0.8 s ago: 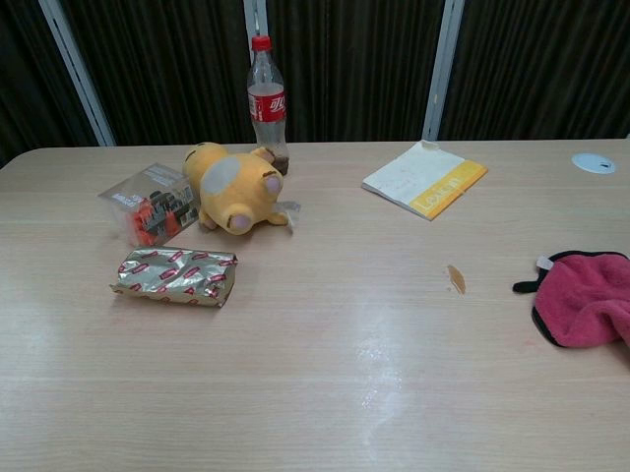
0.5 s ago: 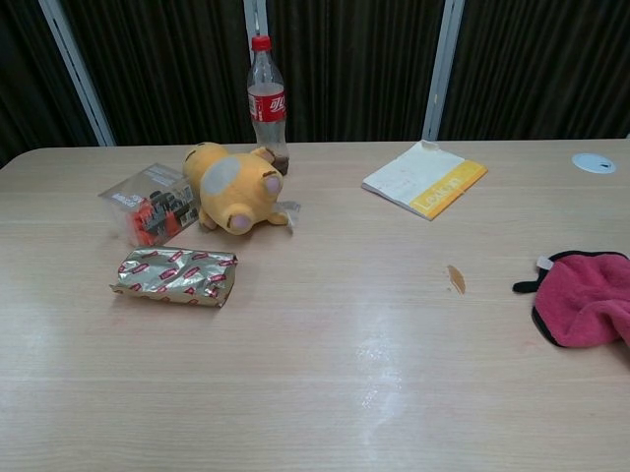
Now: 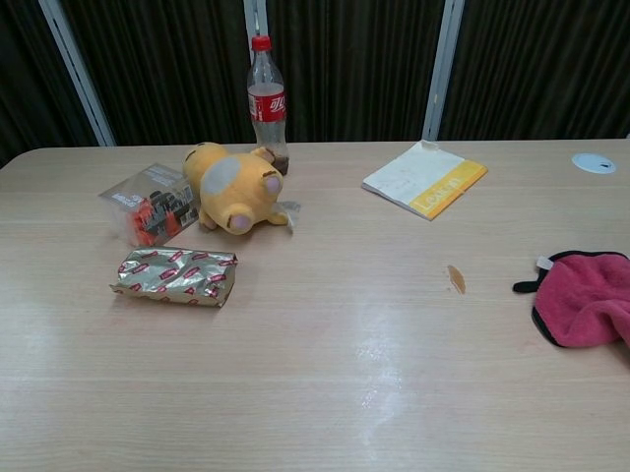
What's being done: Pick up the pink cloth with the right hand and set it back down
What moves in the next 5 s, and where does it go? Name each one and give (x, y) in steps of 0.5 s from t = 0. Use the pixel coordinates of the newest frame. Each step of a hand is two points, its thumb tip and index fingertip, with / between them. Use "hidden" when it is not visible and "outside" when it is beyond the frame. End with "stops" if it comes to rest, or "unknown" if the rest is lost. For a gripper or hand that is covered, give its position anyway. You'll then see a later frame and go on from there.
pink cloth with black trim: (588, 299) (588, 299) (588, 299) (588, 300) (591, 301) (595, 302) (588, 303) (566, 299) (518, 293) (451, 294) (447, 295)
right robot hand: outside outside outside outside outside outside outside (599, 305)/(592, 273) (523, 302)/(517, 269) (455, 305)/(450, 273) (452, 299)/(449, 267)

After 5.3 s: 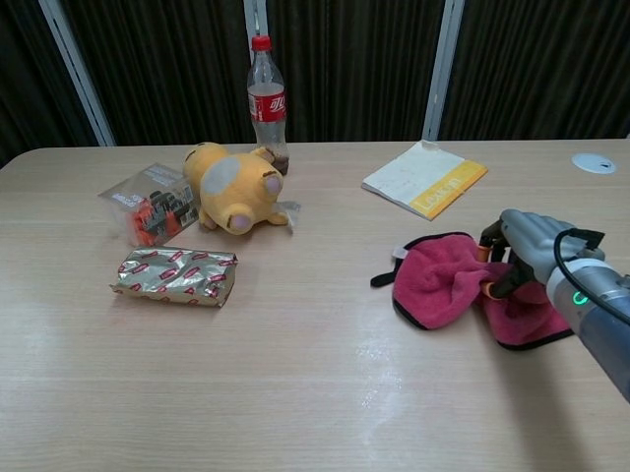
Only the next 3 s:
pink cloth with black trim: (478, 289) (569, 277) (604, 254) (587, 224) (604, 264) (587, 334) (587, 334)
right robot hand: (486, 289)/(482, 259) (597, 265)/(591, 234) outside outside outside outside outside

